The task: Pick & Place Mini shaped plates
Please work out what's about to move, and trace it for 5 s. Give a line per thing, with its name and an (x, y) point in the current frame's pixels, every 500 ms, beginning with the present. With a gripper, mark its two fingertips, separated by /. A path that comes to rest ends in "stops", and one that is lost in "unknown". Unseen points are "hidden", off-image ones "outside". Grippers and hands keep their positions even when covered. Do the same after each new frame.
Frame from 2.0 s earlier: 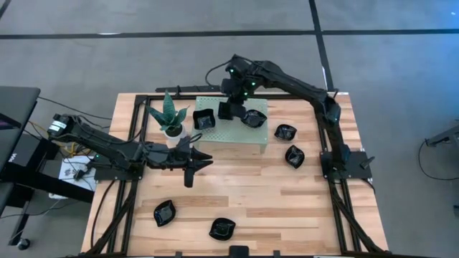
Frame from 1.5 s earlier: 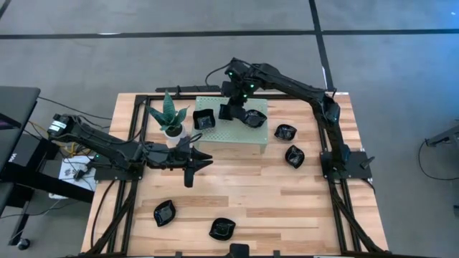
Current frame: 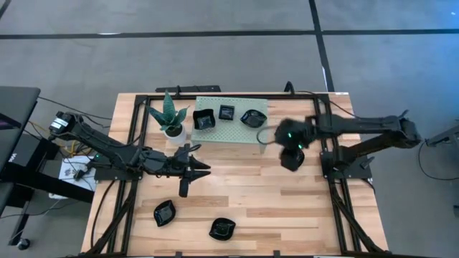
robot's right gripper: (278, 156)/(278, 154) (292, 166)/(293, 164) (289, 168)/(291, 165) (291, 168)/(292, 166) (291, 167)/(291, 167) (284, 165)/(284, 164) (282, 175)/(283, 172) (286, 176)/(287, 173) (283, 172)/(284, 169) (289, 171)/(290, 168) (299, 170)/(300, 170)

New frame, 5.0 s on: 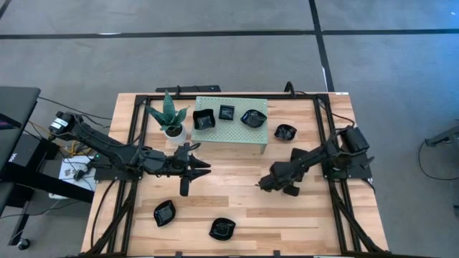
black leaf-shaped plate: (299, 161) (285, 145) (265, 125) (253, 118) stops
robot's right gripper: (299, 170)/(300, 170) (289, 158)/(289, 158) (271, 130)/(271, 130) (260, 121)/(260, 121) (259, 120)/(259, 119) (259, 121)/(258, 120) (259, 123)/(258, 121) (268, 123)/(266, 119) (286, 145)/(286, 140) stops

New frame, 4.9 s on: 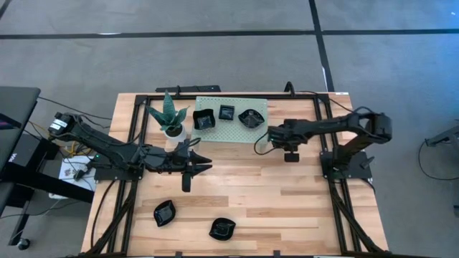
black leaf-shaped plate: (285, 133) (285, 132) (284, 136) (274, 127) (258, 116) (252, 114) stops
robot's left gripper: (212, 161)/(212, 166) (212, 162)/(212, 166) (212, 162)/(212, 166) (212, 162)/(212, 166) (212, 162)/(212, 166) (212, 162)/(212, 167) (212, 163)/(212, 167) (212, 163)/(212, 167) (217, 171)/(217, 175) (225, 180)/(225, 184) (217, 186)/(217, 190)
robot's right gripper: (287, 144)/(287, 140) (288, 139)/(288, 137) (298, 143)/(298, 143) (276, 143)/(276, 143) (258, 126)/(258, 126) (253, 121)/(253, 121) (252, 122)/(253, 118) (262, 131)/(263, 128) (268, 178)/(267, 174) (263, 178)/(262, 174) (260, 167)/(259, 163)

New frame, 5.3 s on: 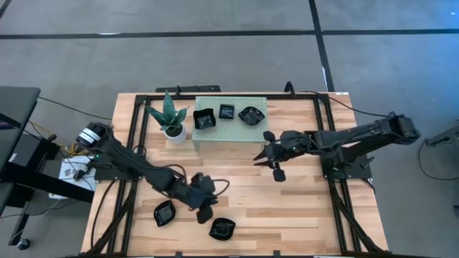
black leaf-shaped plate: (222, 229) (222, 229) (223, 231) (224, 232) (224, 232) (224, 233) (224, 235) (224, 235) (224, 236) (225, 201) (228, 180)
robot's left gripper: (217, 197)/(218, 201) (214, 214)/(216, 216) (217, 217)/(218, 220) (217, 221)/(218, 224) (218, 221)/(219, 223) (220, 224)/(220, 224) (220, 222)/(220, 226) (220, 222)/(221, 227) (220, 226)/(221, 228) (221, 198)/(221, 198) (225, 162)/(225, 162)
robot's right gripper: (254, 164)/(253, 160) (252, 168)/(251, 165) (251, 168)/(251, 165) (251, 168)/(250, 164) (251, 168)/(250, 164) (251, 168)/(250, 164) (251, 168)/(250, 164) (251, 168)/(250, 164) (251, 168)/(250, 164) (249, 175)/(247, 171) (244, 181)/(242, 176)

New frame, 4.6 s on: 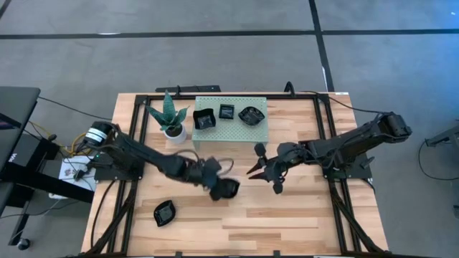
black leaf-shaped plate: (226, 188) (229, 177) (231, 169) (232, 168) (235, 167) (245, 166) (256, 126) (254, 121) (252, 116) stops
robot's left gripper: (222, 182)/(222, 182) (225, 161)/(225, 161) (225, 164)/(226, 164) (226, 162)/(226, 162) (225, 159)/(227, 161) (226, 151)/(228, 154) (226, 155)/(228, 157) (226, 155)/(228, 157) (226, 155)/(228, 157) (227, 167)/(228, 170) (226, 183)/(227, 186)
robot's right gripper: (249, 178)/(247, 174) (241, 178)/(239, 172) (238, 181)/(235, 174) (235, 177)/(235, 176) (235, 176)/(235, 176) (246, 176)/(246, 176) (253, 134)/(253, 134) (250, 120)/(250, 120) (250, 122)/(250, 119) (244, 132)/(246, 126) (255, 122)/(257, 118)

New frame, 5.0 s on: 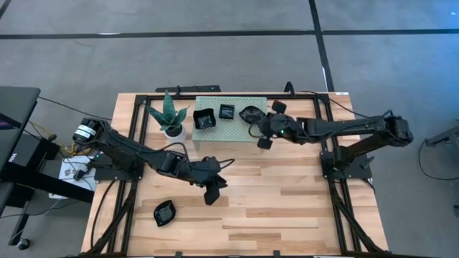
black leaf-shaped plate: (164, 213) (164, 213) hidden hidden hidden hidden hidden hidden (217, 176) stops
robot's left gripper: (226, 183)/(227, 186) (226, 182)/(227, 185) (205, 215)/(206, 218) (174, 219)/(177, 221) (172, 219)/(175, 221) (173, 218)/(176, 220) (171, 216)/(173, 218) (189, 217)/(189, 217) (216, 185)/(216, 185) (221, 184)/(221, 184) (222, 181)/(222, 181)
robot's right gripper: (255, 122)/(257, 118) (254, 123)/(256, 119) (250, 150)/(250, 146) (250, 152)/(250, 148) (250, 152)/(250, 148) (249, 152)/(250, 147) (249, 152)/(250, 148) (245, 153)/(245, 148) (232, 175)/(231, 171) (226, 178)/(224, 174) (226, 176)/(224, 172)

